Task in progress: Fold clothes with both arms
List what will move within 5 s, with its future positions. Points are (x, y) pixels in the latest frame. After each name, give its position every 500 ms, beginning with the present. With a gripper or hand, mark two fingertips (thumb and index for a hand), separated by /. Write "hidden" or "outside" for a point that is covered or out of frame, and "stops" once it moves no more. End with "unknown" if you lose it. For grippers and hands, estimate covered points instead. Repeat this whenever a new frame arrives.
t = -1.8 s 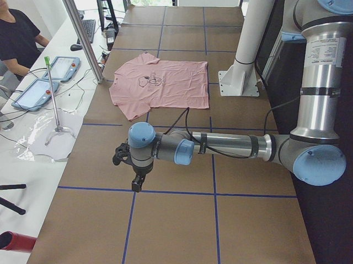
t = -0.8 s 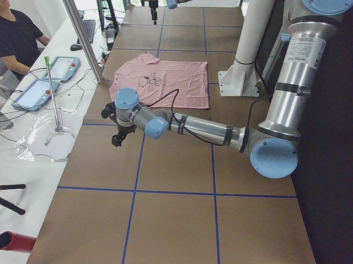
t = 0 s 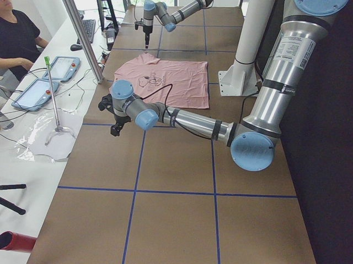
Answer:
hand on the left: (30, 61)/(34, 64) (35, 51)/(43, 53) (40, 41)/(52, 42) (45, 31)/(60, 31) (40, 25)/(49, 23) (30, 23)/(30, 19) (22, 25)/(16, 19) (23, 26)/(20, 21) (31, 25)/(35, 23) (39, 24)/(50, 26) (41, 23)/(55, 25)
robot's left gripper: (118, 135)/(129, 122) (118, 133)/(128, 121) (118, 132)/(128, 119) (118, 132)/(128, 119) (118, 132)/(129, 120) (118, 132)/(128, 120) (118, 133)/(128, 121) (118, 133)/(129, 121) (118, 133)/(129, 121) (118, 133)/(128, 120) (121, 121)/(127, 108)
robot's right gripper: (147, 49)/(147, 44) (145, 53)/(146, 47) (146, 55)/(146, 49) (146, 55)/(146, 51) (146, 54)/(146, 54) (143, 53)/(143, 53) (144, 59)/(144, 59) (141, 65)/(141, 65) (137, 68)/(137, 68) (138, 70)/(138, 66) (144, 63)/(145, 56)

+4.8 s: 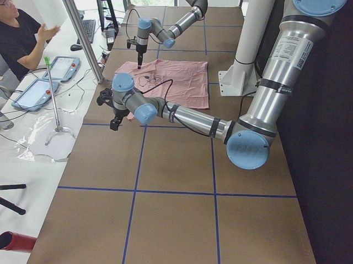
hand on the left: (44, 24)/(60, 27) (36, 22)/(46, 23) (29, 20)/(33, 18) (26, 19)/(29, 15) (23, 19)/(24, 12) (23, 20)/(26, 12) (26, 21)/(32, 14) (29, 24)/(36, 18) (32, 28)/(38, 22) (34, 33)/(40, 27) (35, 34)/(39, 28)
robot's left gripper: (117, 126)/(125, 113) (128, 116)/(131, 104) (131, 119)/(133, 108) (128, 122)/(130, 113) (128, 122)/(130, 114) (128, 119)/(129, 117) (130, 108)/(130, 108) (134, 93)/(134, 93) (132, 86)/(132, 85) (133, 86)/(133, 80) (143, 86)/(143, 75)
robot's right gripper: (141, 68)/(141, 62) (149, 50)/(151, 44) (151, 41)/(152, 35) (151, 40)/(152, 35) (151, 40)/(152, 35) (151, 41)/(152, 35) (151, 41)/(153, 36) (152, 41)/(153, 36) (153, 41)/(154, 36) (153, 42)/(154, 36) (159, 41)/(160, 36)

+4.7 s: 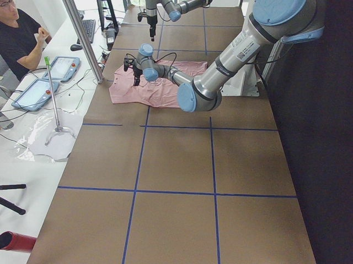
hand on the left: (35, 35)/(40, 29) (35, 34)/(38, 28) (24, 23)/(26, 19) (25, 22)/(27, 19) (30, 24)/(32, 21) (35, 29)/(39, 28) (43, 41)/(47, 44) (34, 53)/(39, 56) (30, 57)/(35, 61) stops
robot's left gripper: (135, 86)/(135, 76) (151, 86)/(151, 75) (170, 89)/(170, 78) (173, 89)/(173, 78) (173, 88)/(173, 77) (173, 88)/(173, 76) (173, 87)/(173, 76) (173, 87)/(173, 76) (175, 88)/(175, 76) (195, 98)/(191, 87) (204, 107)/(199, 98)
robot's right gripper: (153, 42)/(155, 36) (165, 42)/(167, 37) (185, 53)/(187, 49) (199, 62)/(200, 57) (202, 64)/(202, 58) (204, 64)/(205, 58) (205, 64)/(205, 60) (207, 63)/(207, 63) stops

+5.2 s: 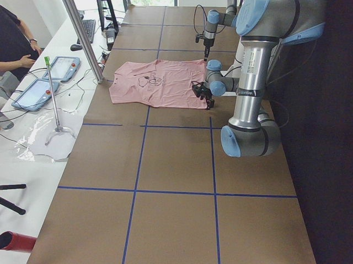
pink printed T-shirt: (160, 84) (160, 84) (160, 84) (161, 83) (162, 83) (168, 83) (174, 83) (171, 85) (166, 86) (162, 87) (160, 87)
hand on the left: (31, 55)/(36, 61) (31, 55)/(36, 61) (30, 55)/(36, 62) (29, 56)/(35, 62) (28, 57)/(34, 63) (29, 56)/(35, 62) (29, 55)/(35, 61) (36, 47)/(42, 51) (40, 44)/(46, 46) (40, 46)/(45, 48) (40, 47)/(45, 49)
robot's left gripper: (207, 109)/(202, 100) (208, 110)/(203, 102) (207, 109)/(204, 105) (206, 106)/(206, 106) (211, 98)/(211, 97) (227, 86)/(227, 85) (225, 81)/(225, 81) (203, 83)/(203, 82) (173, 89)/(173, 89) (150, 99)/(150, 99) (141, 110)/(141, 110)
robot's right gripper: (205, 61)/(205, 61) (205, 61)/(205, 61) (205, 61)/(205, 61) (205, 60)/(205, 60) (206, 55)/(206, 55) (216, 48)/(216, 48) (217, 45)/(217, 45) (191, 47)/(191, 47) (160, 49)/(160, 49) (148, 55)/(148, 55) (145, 58)/(145, 58)

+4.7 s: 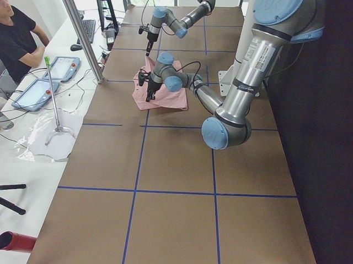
robot's left gripper: (144, 105)/(144, 105) (140, 110)/(140, 110) (140, 109)/(140, 108) (140, 108)/(140, 108) (140, 107)/(140, 107) (140, 110)/(140, 103) (142, 103)/(141, 93) (145, 100)/(144, 89) (147, 98)/(146, 87) (148, 97)/(146, 85) (148, 96)/(147, 84)
robot's right gripper: (147, 58)/(147, 57) (144, 59)/(144, 59) (140, 58)/(140, 58) (140, 59)/(140, 59) (142, 60)/(142, 60) (144, 62)/(145, 59) (151, 60)/(154, 55) (165, 59)/(168, 53) (172, 65)/(174, 59) (175, 68)/(177, 61) (177, 67)/(178, 63)

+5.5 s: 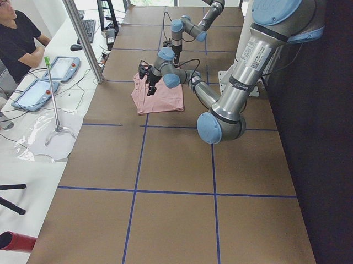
pink printed T-shirt: (158, 89) (158, 89) (166, 84) (175, 78) (184, 73) stops
robot's left gripper: (148, 95)/(147, 84) (148, 95)/(147, 84) (148, 95)/(147, 84) (148, 95)/(147, 84) (150, 94)/(149, 83) (163, 91)/(161, 80) (190, 93)/(184, 84) (199, 98)/(193, 90) (199, 99)/(193, 93) (197, 99)/(193, 94) (195, 97)/(195, 97)
robot's right gripper: (177, 67)/(178, 63) (177, 65)/(178, 64) (179, 63)/(179, 63) (196, 56)/(196, 56) (215, 53)/(215, 52) (212, 53)/(214, 48) (197, 48)/(200, 44) (191, 47)/(193, 44) stops

